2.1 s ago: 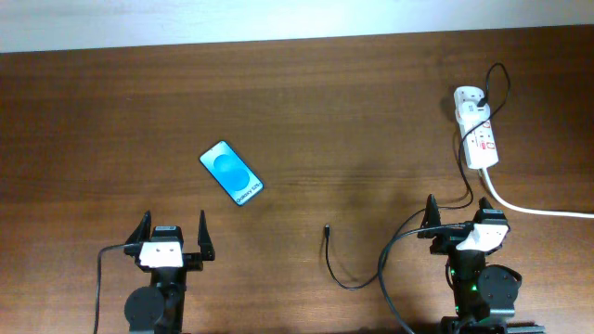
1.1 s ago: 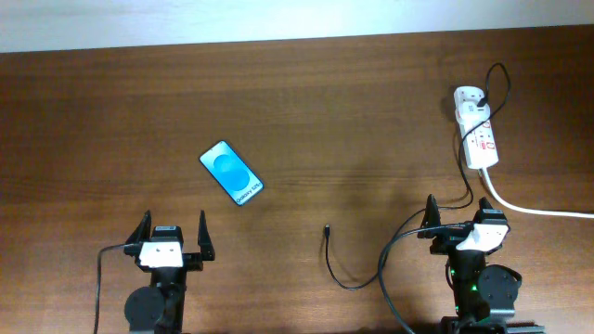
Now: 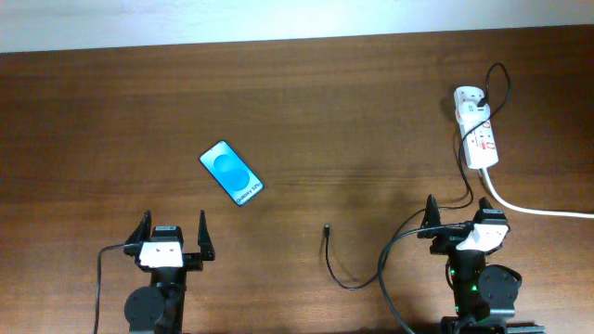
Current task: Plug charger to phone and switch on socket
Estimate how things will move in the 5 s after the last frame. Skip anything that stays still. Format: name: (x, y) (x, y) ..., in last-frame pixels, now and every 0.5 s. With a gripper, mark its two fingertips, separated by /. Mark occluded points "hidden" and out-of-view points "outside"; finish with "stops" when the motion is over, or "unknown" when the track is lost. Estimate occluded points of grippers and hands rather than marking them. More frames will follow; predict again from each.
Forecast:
robot's left gripper: (150, 214)/(201, 212) (150, 214)/(201, 212) (139, 205)/(193, 203) (148, 196)/(202, 200) (146, 155)/(201, 158) (174, 153)/(223, 154) (196, 170)/(239, 162) (197, 169)/(240, 161) (198, 180)/(238, 164) (204, 182)/(238, 157) (208, 185)/(242, 161)

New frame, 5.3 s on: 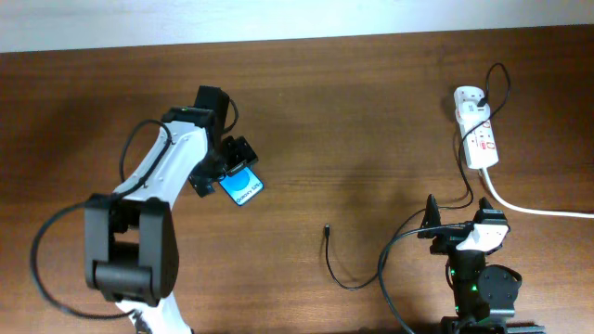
blue-screen smartphone: (231, 173) (231, 173) (231, 173) (231, 173) (232, 175) (237, 177) (245, 176) (256, 187) (274, 191) (278, 192) (279, 192)
robot's left gripper: (214, 190)/(249, 166) (217, 200)/(252, 177) (219, 197)/(251, 172) (216, 188)/(247, 163) (220, 185)/(244, 166) (225, 193)/(249, 174) (231, 190)/(257, 172) (246, 199)/(273, 181) (266, 204)/(291, 181) stops

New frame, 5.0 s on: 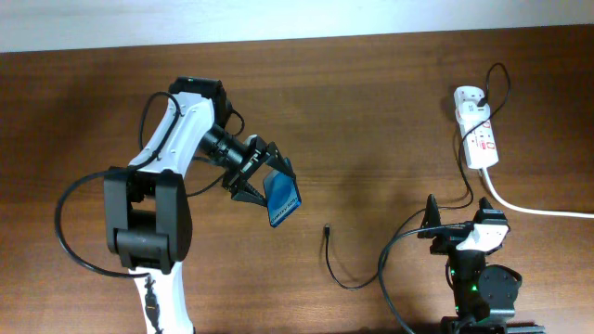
blue-screen smartphone: (279, 192) (280, 192) (281, 191) (282, 191) (282, 189) (286, 171) (286, 165) stops
robot's left gripper: (271, 202)/(294, 178) (272, 201)/(295, 176) (272, 201)/(295, 177) (272, 201)/(295, 177) (273, 199)/(295, 175) (278, 174)/(298, 153) stops
robot's right gripper: (431, 197)/(480, 199) (431, 197)/(480, 199) (431, 197)/(480, 199) (431, 197)/(480, 199) (431, 197)/(480, 199) (431, 197)/(480, 199) (403, 205)/(420, 206) (414, 215)/(432, 239) (393, 191)/(412, 227) (327, 212)/(363, 224) (295, 174)/(336, 176)

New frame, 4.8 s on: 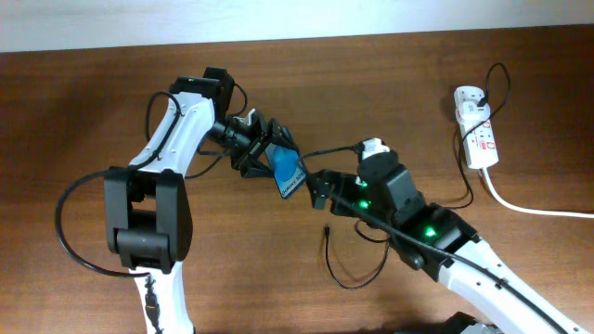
blue-screen smartphone: (285, 163) (284, 164) (283, 167) (285, 165) (287, 163) (295, 157) (310, 146) (289, 149) (292, 160) (284, 166) (269, 173)
robot's left gripper: (277, 172)/(297, 149) (276, 174)/(296, 150) (276, 178)/(296, 154) (279, 177)/(298, 151) (282, 175)/(299, 147) (283, 172)/(300, 144) (241, 131)/(262, 102) (189, 146)/(215, 144) (239, 186)/(256, 157) (255, 186)/(269, 152) (250, 184)/(259, 151)
robot's right gripper: (306, 178)/(345, 183) (301, 165)/(342, 168) (307, 161)/(349, 165) (283, 158)/(321, 165) (283, 159)/(301, 164) (293, 161)/(294, 161) (315, 147)/(316, 147) (299, 149)/(299, 149) (300, 159)/(301, 160) (292, 167)/(292, 168) (274, 173)/(274, 174)

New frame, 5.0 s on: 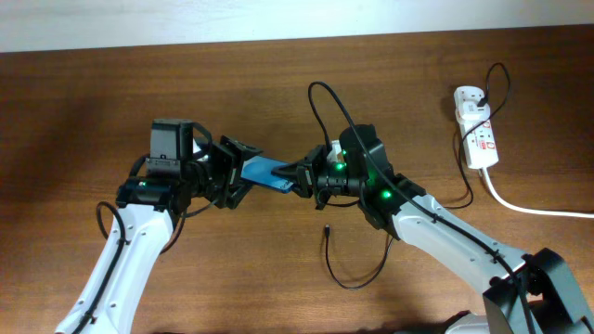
blue-screen smartphone: (269, 173) (267, 172) (264, 171) (262, 169) (260, 169) (259, 170) (269, 167) (278, 164) (269, 157) (253, 150) (253, 150)
robot's left gripper: (250, 184)/(259, 151) (253, 179)/(256, 159) (257, 175)/(259, 166) (257, 171)/(258, 165) (256, 168)/(256, 164) (255, 166)/(255, 165) (247, 159)/(247, 159) (286, 153)/(286, 153) (269, 149)/(269, 149) (256, 145)/(256, 144) (256, 145)/(256, 144)
robot's right gripper: (274, 173)/(274, 174) (270, 175)/(270, 176) (268, 171)/(268, 172) (268, 171)/(268, 172) (263, 168)/(264, 174) (252, 172)/(261, 192) (291, 167)/(321, 178) (349, 199)/(389, 214) (330, 239)/(367, 242) (318, 241)/(358, 245) (316, 244)/(355, 249)

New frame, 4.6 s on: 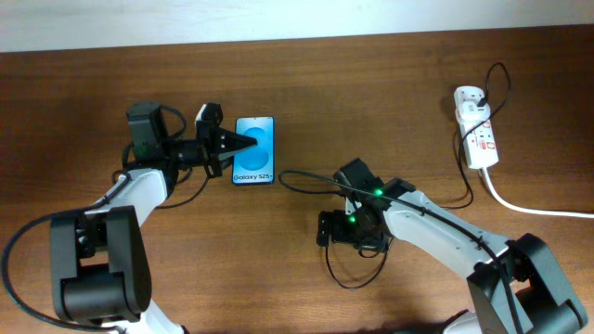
blue-screen smartphone: (253, 150) (253, 150) (253, 150) (253, 150) (253, 150) (253, 150) (253, 150) (253, 150) (253, 150) (257, 152) (266, 154)
robot's left gripper: (256, 145)/(256, 144) (256, 145)/(256, 144) (256, 145)/(256, 144) (256, 145)/(256, 144) (256, 144)/(256, 144) (256, 144)/(256, 144) (256, 145)/(256, 144) (256, 144)/(256, 144) (256, 145)/(256, 144) (257, 145)/(257, 144) (271, 148)/(271, 148)
robot's right gripper: (318, 241)/(358, 245) (315, 244)/(355, 249) (315, 244)/(355, 249) (315, 244)/(355, 249) (315, 244)/(355, 249) (315, 244)/(355, 249) (315, 244)/(354, 249) (315, 244)/(354, 249) (315, 244)/(354, 249) (315, 244)/(354, 249) (303, 226)/(341, 232)

